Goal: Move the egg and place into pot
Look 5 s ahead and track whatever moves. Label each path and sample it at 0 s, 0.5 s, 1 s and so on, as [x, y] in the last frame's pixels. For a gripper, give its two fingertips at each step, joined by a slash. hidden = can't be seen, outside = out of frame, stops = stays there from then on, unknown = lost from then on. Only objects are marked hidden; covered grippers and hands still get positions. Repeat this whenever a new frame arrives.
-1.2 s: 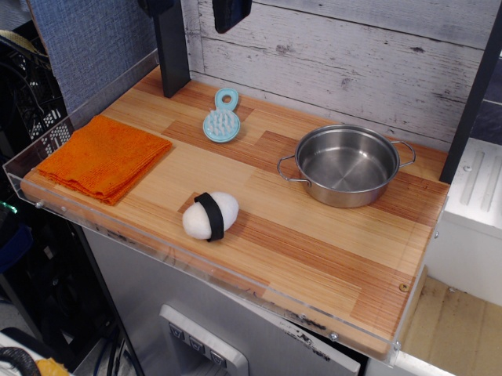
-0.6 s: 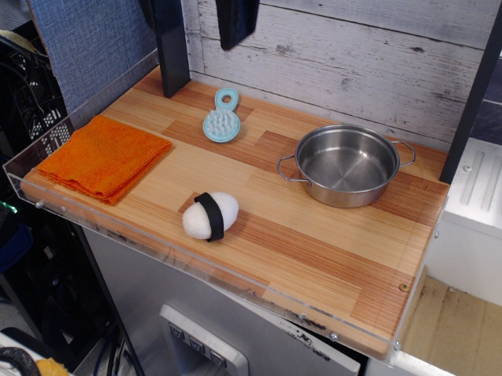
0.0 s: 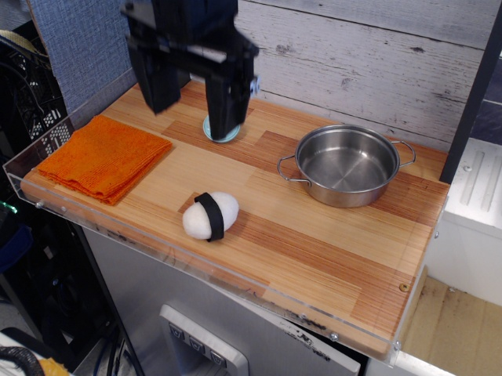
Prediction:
white egg with black band: [210, 215] [210, 215] [210, 215] [210, 215] [207, 213] [200, 200] [227, 161] [301, 130] [330, 127] [322, 126] [321, 142]
black robot gripper: [159, 111]/[220, 138] [170, 167]/[224, 193] [157, 190]/[207, 212] [155, 199]/[200, 221] [175, 210]/[214, 232] [177, 207]/[209, 223] [203, 170]/[238, 185] [278, 139]/[316, 155] [307, 138]/[346, 150] [299, 132]/[340, 143] [283, 113]/[337, 127]

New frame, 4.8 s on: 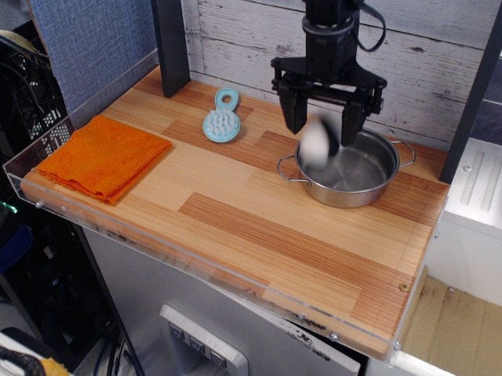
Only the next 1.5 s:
white egg with black band: [320, 140] [322, 146] [324, 151] [325, 156]
black robot gripper: [296, 132]/[347, 145] [264, 86]/[321, 99] [232, 41]/[296, 54] [206, 5]/[276, 17]

